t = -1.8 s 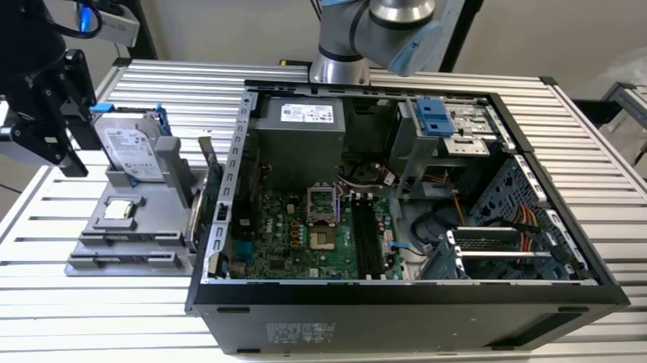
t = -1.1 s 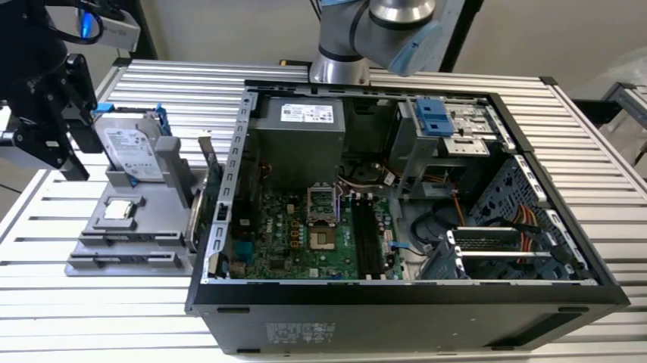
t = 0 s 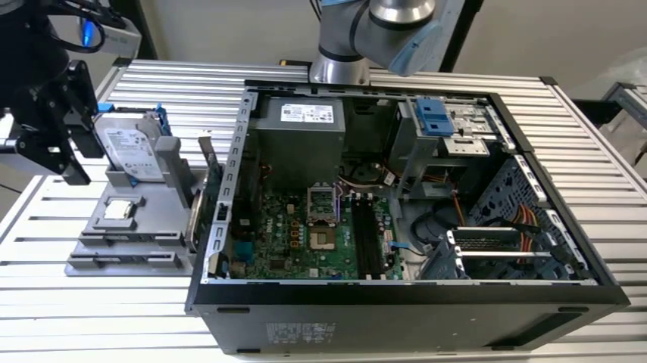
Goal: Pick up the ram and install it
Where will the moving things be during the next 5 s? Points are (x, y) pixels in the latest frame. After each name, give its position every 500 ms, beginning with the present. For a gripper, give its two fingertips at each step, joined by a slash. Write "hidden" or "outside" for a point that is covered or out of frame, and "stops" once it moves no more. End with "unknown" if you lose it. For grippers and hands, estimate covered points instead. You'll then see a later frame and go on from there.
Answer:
gripper: (96, 134)/(67, 191) (97, 136)/(68, 192) (98, 138)/(69, 194) (99, 140)/(71, 196) (100, 142)/(72, 198) (101, 144)/(73, 200) (102, 146)/(74, 202) (103, 148)/(75, 204) (104, 151)/(77, 206) stops

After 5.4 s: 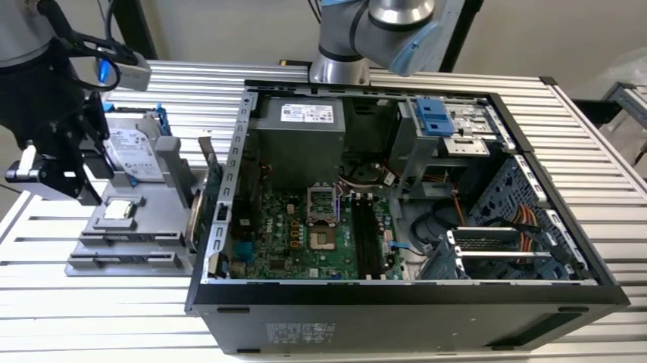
gripper: (107, 157)/(80, 212) (108, 158)/(82, 214) (109, 160)/(83, 216) (110, 163)/(84, 218) (110, 167)/(84, 222) (110, 171)/(85, 227) (111, 174)/(85, 231) (111, 178)/(86, 235) (112, 181)/(88, 238) (114, 184)/(89, 241) (114, 187)/(90, 244)

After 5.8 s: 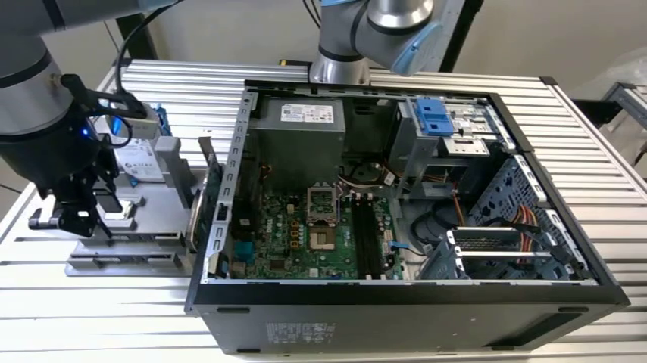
gripper: (116, 191)/(92, 248) (116, 194)/(93, 250) (117, 197)/(94, 254) (118, 200)/(96, 256) (119, 202)/(97, 258) (120, 204)/(98, 261) (121, 207)/(99, 263) (121, 209)/(100, 265) (123, 211)/(102, 267) (124, 214)/(103, 269) (125, 216)/(105, 271)

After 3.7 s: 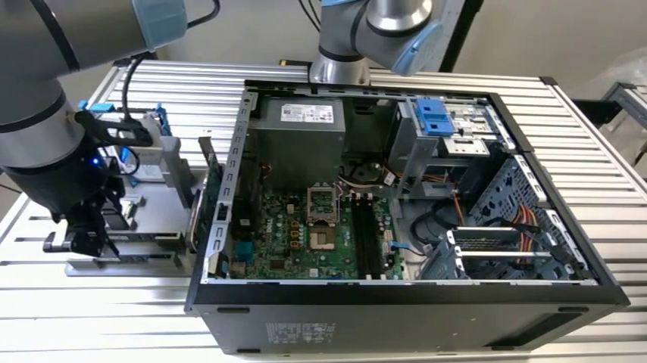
gripper: (122, 210)/(101, 266) (123, 212)/(102, 268) (124, 215)/(104, 270) (125, 217)/(105, 272) (126, 219)/(106, 275) (127, 222)/(107, 277) (128, 224)/(109, 278) stops

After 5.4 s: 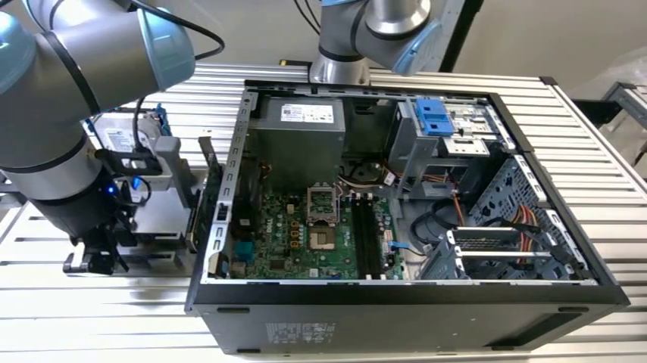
gripper: (130, 228)/(111, 282) (131, 228)/(112, 282) (129, 237)/(115, 275) (125, 258)/(125, 258) stops

